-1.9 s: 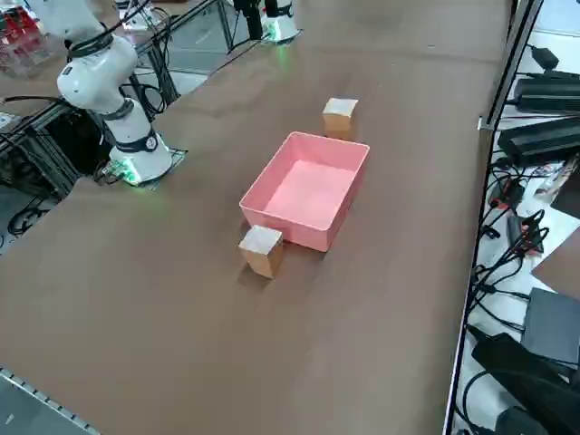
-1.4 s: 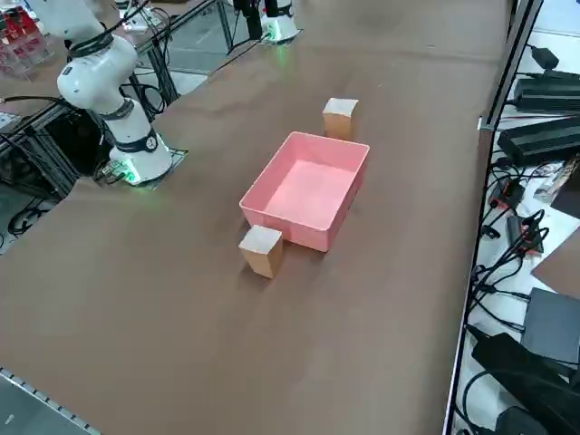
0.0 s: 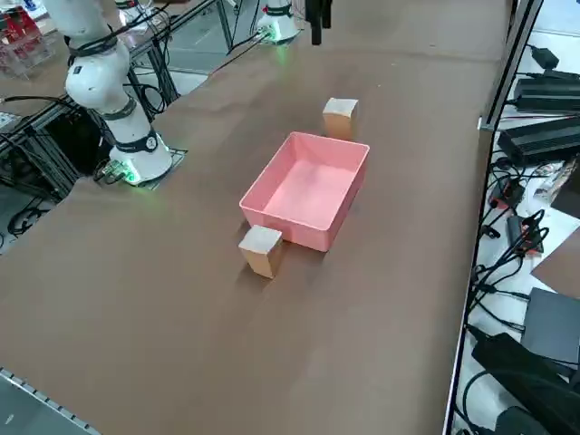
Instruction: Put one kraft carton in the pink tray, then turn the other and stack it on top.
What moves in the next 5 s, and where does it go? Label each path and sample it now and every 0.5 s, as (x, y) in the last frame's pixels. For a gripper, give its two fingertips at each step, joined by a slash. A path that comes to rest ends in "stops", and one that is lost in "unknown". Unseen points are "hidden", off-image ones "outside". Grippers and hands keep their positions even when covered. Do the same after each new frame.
larger kraft carton: (340, 120) (340, 120) (340, 120) (341, 120) (342, 120) (344, 115) (348, 90) (336, 90) (321, 107) (307, 133) (298, 155)
gripper: (316, 44)/(326, 28) (336, 60)/(344, 46) (341, 84)/(347, 72) (343, 101)/(349, 92) (344, 115)/(347, 109) (352, 108)/(352, 107) (353, 74)/(353, 74) (329, 70)/(329, 70) (302, 86)/(302, 86) (289, 118)/(288, 117) (284, 149)/(283, 149)

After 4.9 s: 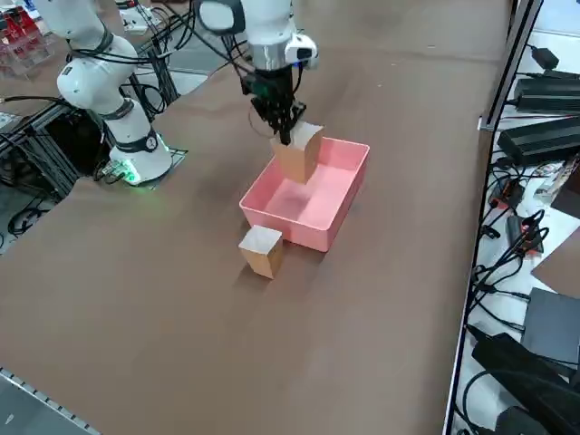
larger kraft carton: (297, 152) (300, 164) (302, 175) (302, 182) stops
gripper: (283, 144)/(283, 144) (288, 159)/(288, 159) (290, 171)/(290, 170) (295, 175)/(290, 175) (306, 162)/(280, 157) (306, 123)/(276, 111) (283, 131)/(266, 109) (263, 158)/(269, 130) (267, 191)/(285, 164) (270, 215)/(286, 194) (269, 233)/(284, 212)

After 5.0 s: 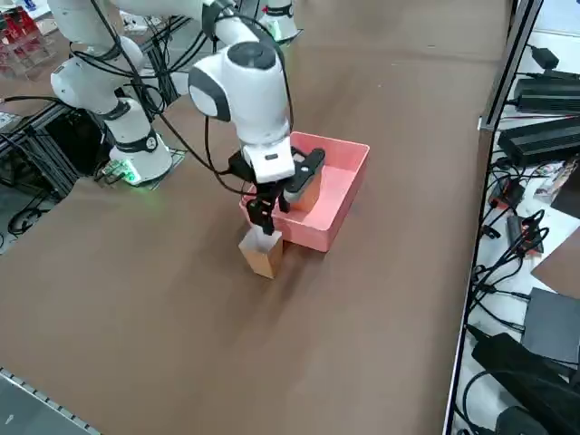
smaller kraft carton: (262, 251) (262, 251) (262, 251) (262, 251) (261, 253) (260, 250) (261, 236) (268, 188) (278, 144) (286, 145) (294, 147)
gripper: (269, 233)/(284, 212) (264, 238)/(280, 218) (260, 241)/(275, 223) (260, 241)/(273, 224) (263, 243)/(272, 232) (269, 239)/(269, 238) (269, 224)/(270, 224) (261, 171)/(261, 171) (272, 122)/(272, 122) (281, 114)/(280, 114) (285, 135)/(284, 135)

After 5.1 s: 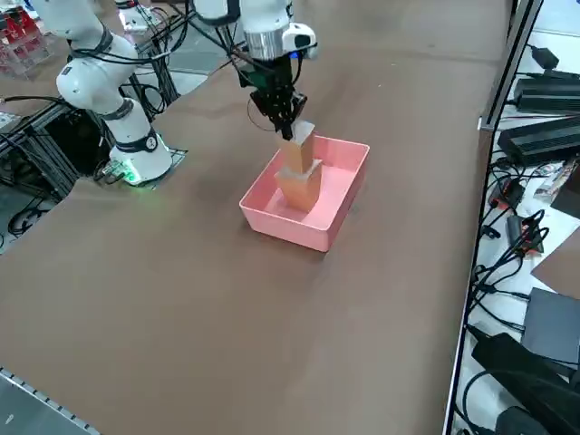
smaller kraft carton: (296, 148) (296, 153) (297, 159) (297, 168) (298, 176) stops
gripper: (285, 138)/(284, 138) (286, 144)/(285, 143) (290, 151)/(279, 149) (299, 141)/(268, 135) (295, 93)/(269, 81) (289, 50)/(279, 38) (265, 35)/(279, 18) (257, 28)/(284, 9) (264, 36)/(291, 16) (261, 44)/(286, 24) (261, 47)/(281, 26)

